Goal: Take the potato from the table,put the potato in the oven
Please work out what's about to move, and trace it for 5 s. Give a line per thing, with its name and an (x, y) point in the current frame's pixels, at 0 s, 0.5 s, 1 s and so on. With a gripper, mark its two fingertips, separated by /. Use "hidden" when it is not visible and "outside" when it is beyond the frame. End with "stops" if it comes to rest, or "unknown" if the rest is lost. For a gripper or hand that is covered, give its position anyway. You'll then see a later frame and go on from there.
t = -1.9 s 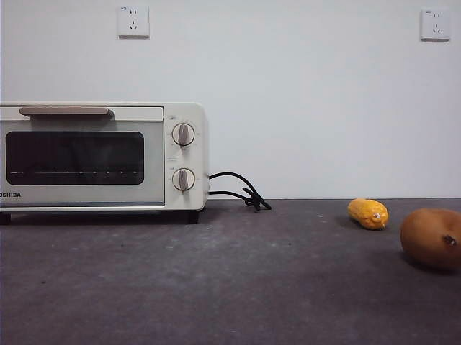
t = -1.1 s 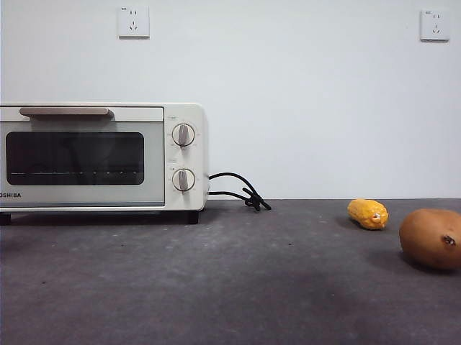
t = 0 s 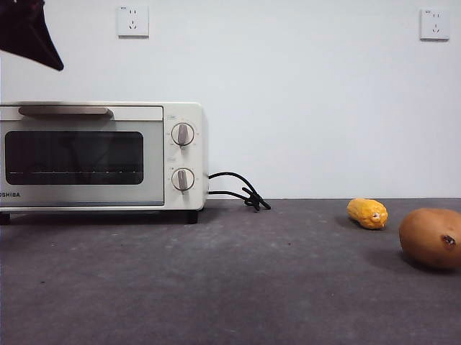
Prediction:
oven door with glass window: (81, 156) (81, 156) (81, 156) (81, 156) (80, 156) (80, 156) (79, 157) (78, 159) (77, 166) (76, 173) (75, 182)
left gripper: (59, 70)/(63, 68) (56, 93)/(60, 90) (62, 108)/(66, 106) (60, 109)/(64, 106) (57, 109)/(61, 107) (55, 111)/(60, 109) (56, 114)/(61, 112) (63, 122)/(68, 120) (66, 139)/(72, 138) (71, 156)/(77, 155) (61, 182)/(67, 181)

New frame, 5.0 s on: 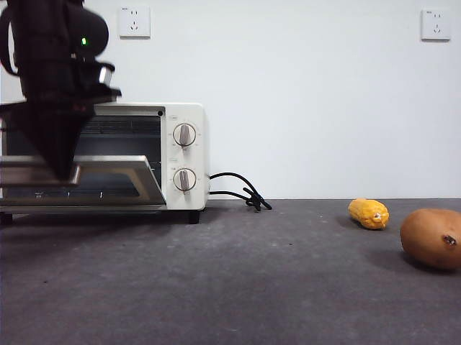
brown potato: (434, 239) (434, 239) (434, 239) (434, 239) (434, 239) (434, 239) (434, 240) (336, 142) (137, 29) (58, 69) (71, 120)
oven door with glass window: (75, 181) (72, 208) (72, 212) stops
left gripper: (62, 181)/(68, 180) (27, 190)/(34, 190) (63, 65)/(69, 63) outside outside outside outside outside outside outside outside
right gripper: outside outside outside (426, 54)/(460, 50) (398, 161)/(460, 157) (386, 229)/(460, 225) (399, 242)/(460, 238) (307, 135)/(365, 141) (112, 25)/(162, 41) (35, 58)/(82, 85) (50, 110)/(94, 132)

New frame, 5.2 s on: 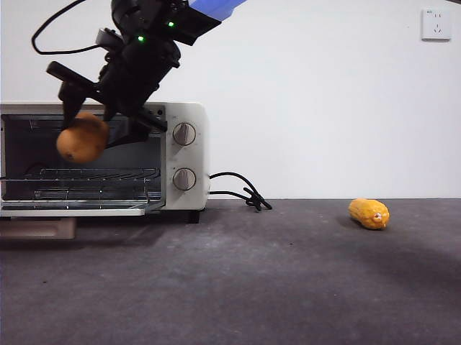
brown potato: (83, 138) (103, 142) (102, 145) (102, 149) (102, 154) (104, 159) stops
right gripper: (63, 130)/(105, 147) (84, 137)/(124, 150) (82, 142)/(123, 152) (83, 146)/(123, 155) (78, 150)/(123, 159) (66, 154)/(128, 165) (72, 115)/(138, 127) (58, 1)/(106, 12) outside outside outside

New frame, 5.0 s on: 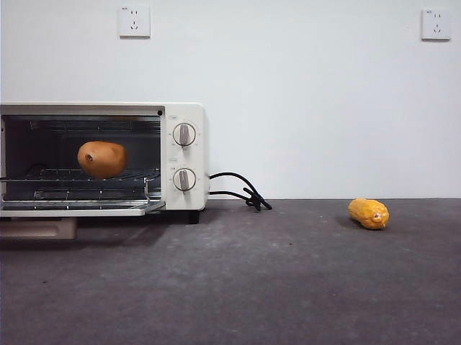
brown potato: (102, 160) (102, 160) (102, 160) (102, 160) (104, 157) (107, 152) (110, 148) (113, 148) (117, 151) (121, 155) (121, 155)
oven door with glass window: (72, 212) (72, 212) (72, 212) (72, 212) (73, 205) (75, 189) (77, 172) (78, 163) (80, 159) stops
left gripper: outside outside outside outside outside outside outside outside outside (12, 119)/(15, 115) (19, 45)/(22, 41)

